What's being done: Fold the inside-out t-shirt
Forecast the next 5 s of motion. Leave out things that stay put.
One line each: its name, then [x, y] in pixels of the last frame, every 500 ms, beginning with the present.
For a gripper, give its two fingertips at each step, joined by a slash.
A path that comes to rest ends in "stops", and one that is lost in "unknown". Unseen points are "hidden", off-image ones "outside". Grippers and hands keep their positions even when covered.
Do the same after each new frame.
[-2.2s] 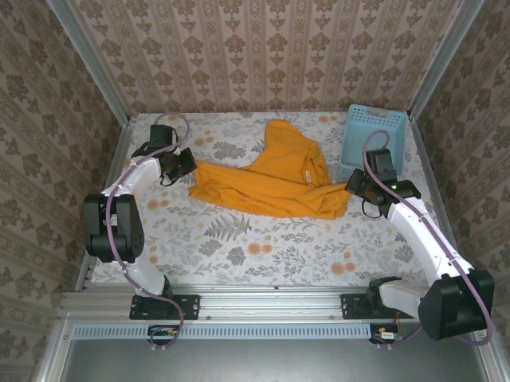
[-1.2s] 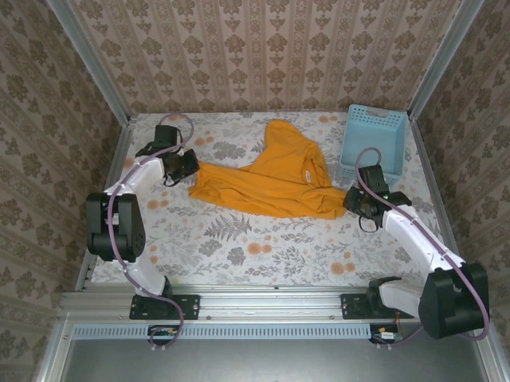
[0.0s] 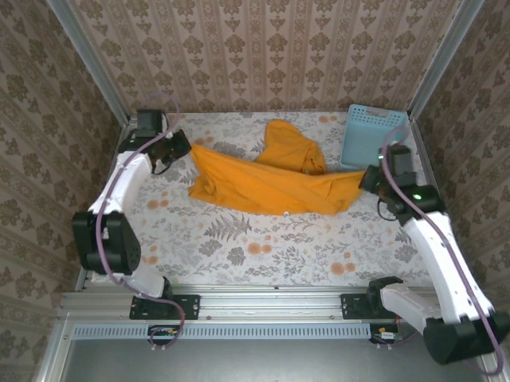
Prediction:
orange t-shirt: [273, 176] [279, 183] [283, 188] [284, 189] [284, 189] [278, 189] [270, 188] [271, 189] [270, 188] [263, 184] [261, 182]
robot's left gripper: [187, 147]/[187, 147] [177, 115]/[177, 115] [201, 161]/[204, 159] [197, 169]/[209, 162] [202, 168]/[213, 163] [197, 158]/[197, 158] [175, 152]/[176, 152] [178, 158]/[178, 158] [178, 159]/[178, 159] [149, 138]/[149, 138] [164, 181]/[166, 178]
robot's right gripper: [374, 176]/[375, 176] [412, 158]/[412, 158] [377, 171]/[378, 171] [375, 175]/[376, 175] [374, 180]/[375, 180] [373, 191]/[374, 191] [361, 207]/[363, 208] [354, 207]/[362, 211] [358, 209]/[359, 209] [390, 178]/[391, 179] [344, 218]/[344, 218]

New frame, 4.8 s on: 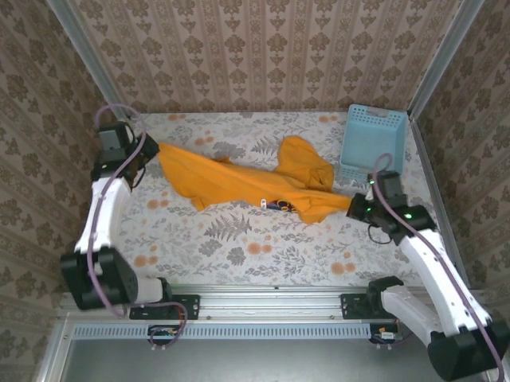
orange t-shirt: [257, 181] [267, 184] [267, 184] [267, 184] [267, 184] stops
robot's left gripper: [152, 143]/[152, 143] [172, 176]/[186, 167] [274, 211]/[290, 216] [285, 218]/[299, 223] [293, 213]/[306, 217] [275, 212]/[286, 214] [283, 211]/[292, 215] [288, 215]/[289, 215] [292, 222]/[292, 222] [287, 221]/[291, 223] [276, 219]/[281, 221]
robot's right gripper: [354, 205]/[354, 205] [330, 207]/[330, 208] [326, 203]/[327, 203] [327, 207]/[327, 207] [329, 212]/[329, 213] [333, 220]/[334, 221] [326, 219]/[327, 219] [330, 221]/[330, 221] [322, 218]/[331, 220] [300, 228]/[307, 229] [290, 221]/[297, 222]

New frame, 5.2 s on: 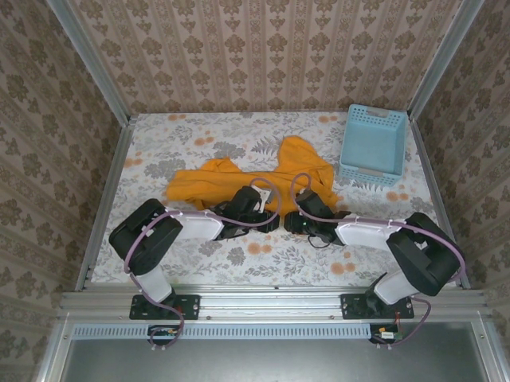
orange t-shirt: [265, 188] [267, 186] [268, 184] [269, 184] [266, 186] [265, 186] [265, 186] [264, 186] [261, 186] [253, 173] [250, 184]
robot's left gripper: [274, 219]/[279, 220] [270, 213]/[276, 215] [262, 195]/[270, 196] [254, 194]/[262, 194] [246, 197]/[256, 197] [181, 191]/[197, 184] [159, 190]/[173, 181] [166, 190]/[168, 189] [158, 173]/[158, 173] [108, 144]/[108, 144] [137, 130]/[137, 130]
robot's right gripper: [287, 221]/[294, 222] [290, 225]/[293, 225] [296, 232]/[299, 232] [308, 244]/[315, 245] [316, 227]/[326, 229] [325, 233]/[338, 237] [329, 233]/[332, 233] [335, 227]/[336, 227] [351, 205]/[352, 205] [408, 152]/[409, 152] [369, 116]/[370, 116]

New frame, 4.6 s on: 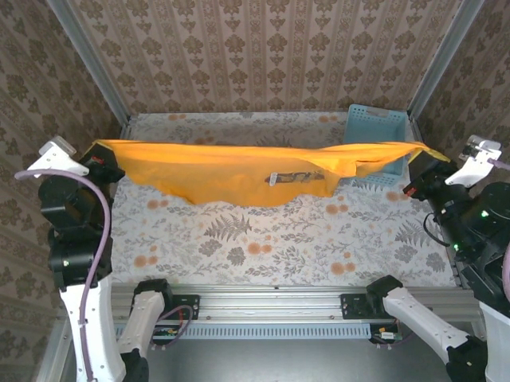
orange t-shirt: [251, 170] [250, 187] [248, 115] [249, 110] [252, 151] [255, 192] [255, 192] [255, 192] [254, 191] [252, 190] [249, 188]
robot's left gripper: [100, 143]/[100, 143] [144, 131]/[144, 131] [123, 62]/[123, 62] [124, 108]/[125, 108] [161, 216]/[161, 216] [165, 205]/[179, 195] [228, 199]/[246, 199] [235, 195]/[253, 195] [231, 197]/[249, 196] [225, 188]/[244, 186] [219, 185]/[238, 182]
robot's right gripper: [418, 147]/[419, 147] [357, 113]/[357, 113] [367, 42]/[368, 42] [355, 96]/[356, 97] [353, 222]/[354, 222] [354, 225]/[363, 232] [329, 239]/[340, 243] [311, 237]/[324, 240] [311, 243]/[323, 247] [307, 251]/[316, 255] [313, 251]/[321, 254]

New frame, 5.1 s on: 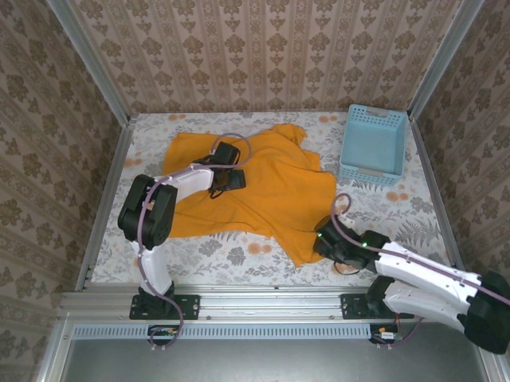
orange t-shirt: [249, 188] [249, 188] [249, 188] [249, 189] [249, 189] [250, 191] [250, 192] [251, 192] [254, 192] [258, 192] [259, 193]
robot's left gripper: [219, 185]/[239, 182] [243, 199]/[264, 204] [263, 220]/[281, 232] [288, 244]/[299, 262] [293, 255]/[295, 258] [290, 257]/[295, 267] [251, 220]/[266, 230] [152, 236]/[174, 224] [157, 237]/[169, 227] [171, 229]/[171, 228] [166, 230]/[167, 230]
robot's right gripper: [319, 244]/[328, 247] [338, 242]/[346, 246] [339, 245]/[345, 248] [335, 241]/[345, 246] [340, 242]/[341, 242] [341, 237]/[347, 241] [335, 245]/[346, 250] [339, 248]/[341, 249] [348, 242]/[348, 242] [358, 240]/[358, 241] [364, 230]/[365, 231]

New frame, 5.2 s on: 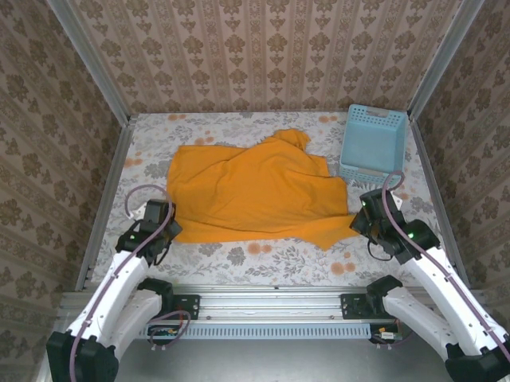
orange t-shirt: [259, 193] [262, 172] [260, 140] [256, 106] [251, 72] [253, 140] [263, 183] [263, 183] [264, 178] stops
robot's left gripper: [165, 228]/[165, 228] [140, 175]/[140, 175] [111, 148]/[112, 147] [136, 105]/[137, 104] [103, 40]/[103, 39] [157, 163]/[157, 163] [170, 226]/[170, 226] [167, 214]/[167, 213] [159, 201]/[168, 189] [182, 204]/[196, 193] [179, 211]/[189, 200]
robot's right gripper: [364, 220]/[364, 220] [370, 161]/[371, 162] [407, 124]/[408, 124] [365, 69]/[366, 69] [386, 2]/[387, 2] [348, 153]/[348, 154] [365, 222]/[366, 222] [354, 183]/[354, 184] [329, 145]/[340, 151] [320, 190]/[333, 194] [329, 204]/[340, 211]

